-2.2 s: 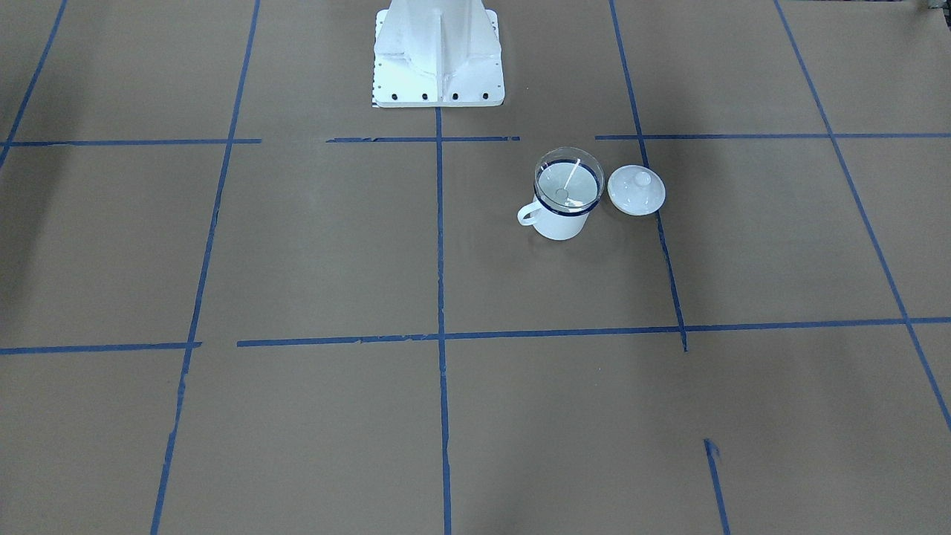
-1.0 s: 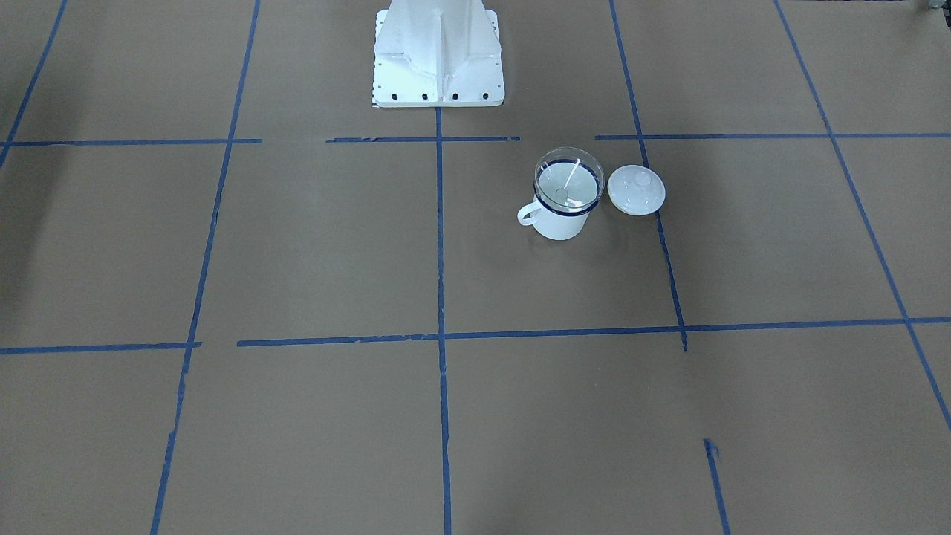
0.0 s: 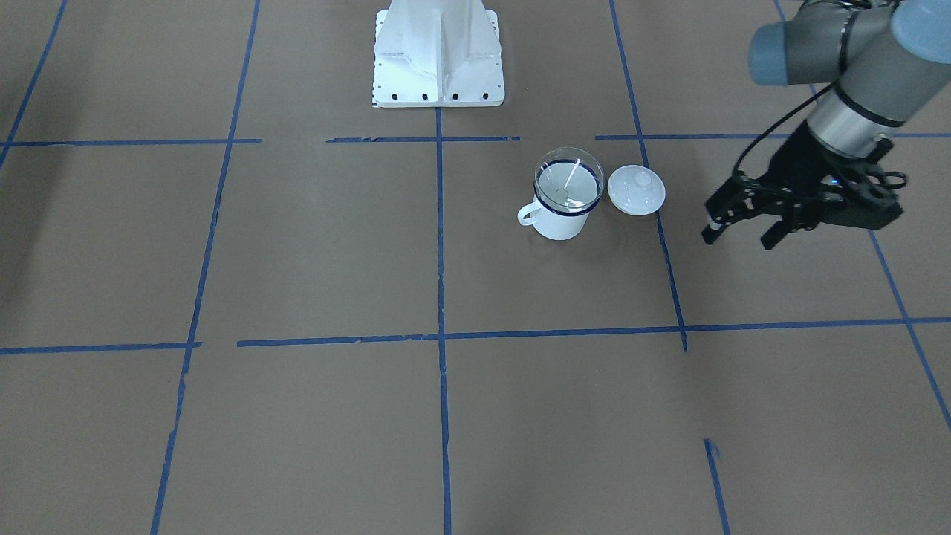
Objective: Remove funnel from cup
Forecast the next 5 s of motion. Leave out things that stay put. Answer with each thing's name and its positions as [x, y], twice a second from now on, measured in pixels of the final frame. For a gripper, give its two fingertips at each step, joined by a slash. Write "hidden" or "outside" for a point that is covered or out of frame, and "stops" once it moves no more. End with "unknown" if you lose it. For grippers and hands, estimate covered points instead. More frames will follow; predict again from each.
clear plastic funnel: [568, 181] [568, 181] [568, 181] [568, 181] [577, 181] [589, 181] [601, 197] [611, 284] [622, 372] [628, 402] [631, 406]
robot's left gripper: [764, 248]/[710, 242] [598, 207]/[547, 211] [563, 187]/[513, 192] [555, 189]/[520, 192] [539, 185]/[537, 185] [556, 168]/[554, 168] [565, 195]/[563, 195] [582, 317]/[581, 318] [625, 396]/[625, 397] [635, 410]/[636, 412] [638, 401]/[635, 416]

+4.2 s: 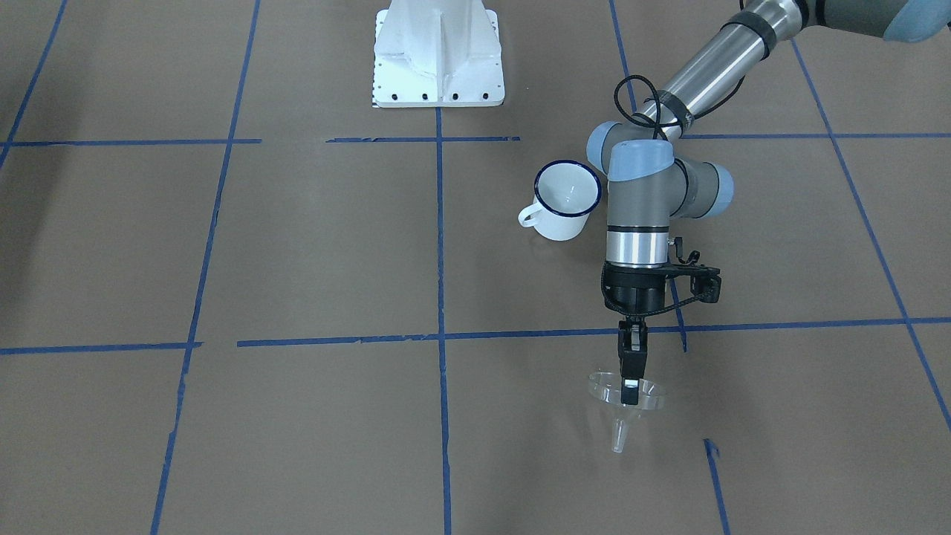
robot's left gripper: [629, 404]/[630, 405] [637, 411]/[638, 414] [634, 387]/[625, 406] [637, 303]/[600, 311] [685, 201]/[631, 203] [694, 151]/[644, 150] [681, 170]/[635, 172] [667, 183]/[621, 185] [658, 183]/[615, 185] [657, 182]/[617, 184] [649, 183]/[625, 184]

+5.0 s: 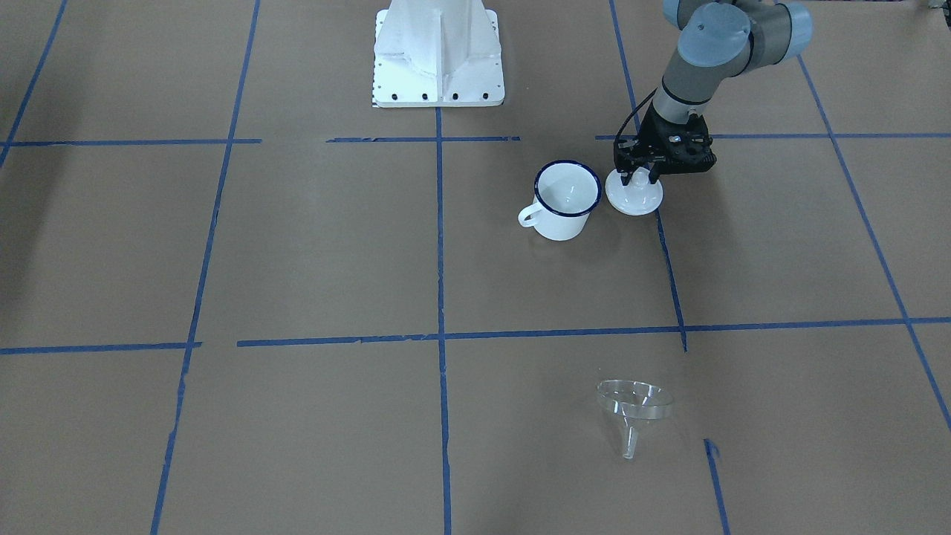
white round lid: [633, 190] [640, 177] [647, 163] [646, 155] [619, 164] [591, 173] [575, 180] [573, 184] stops
robot's left gripper: [649, 183]/[625, 184] [647, 181]/[627, 182] [648, 177]/[631, 178] [672, 134]/[654, 134] [647, 124]/[627, 124] [597, 150]/[577, 152] [589, 171]/[569, 174] stops

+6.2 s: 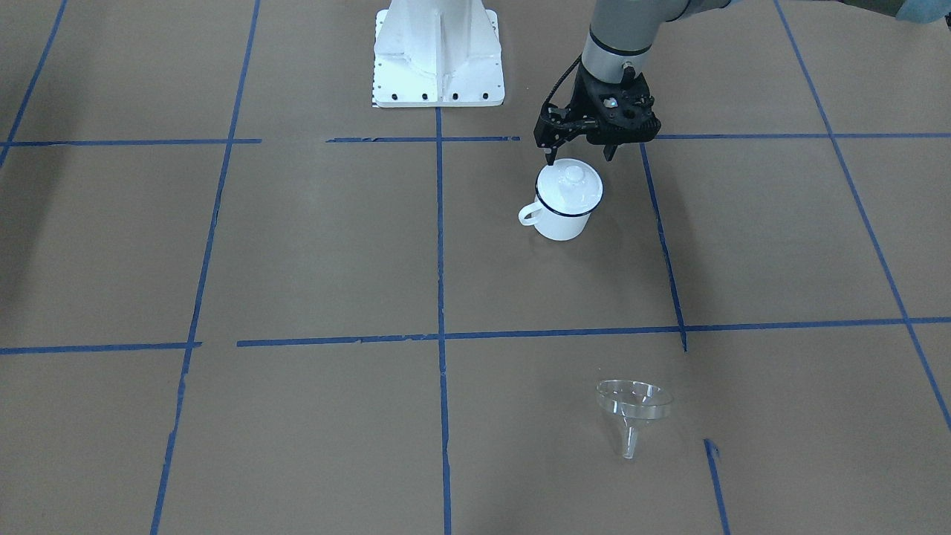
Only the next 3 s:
robot's left gripper: [606, 161]/[553, 164] [712, 175]/[651, 167] [941, 197]/[872, 183] outside outside outside outside

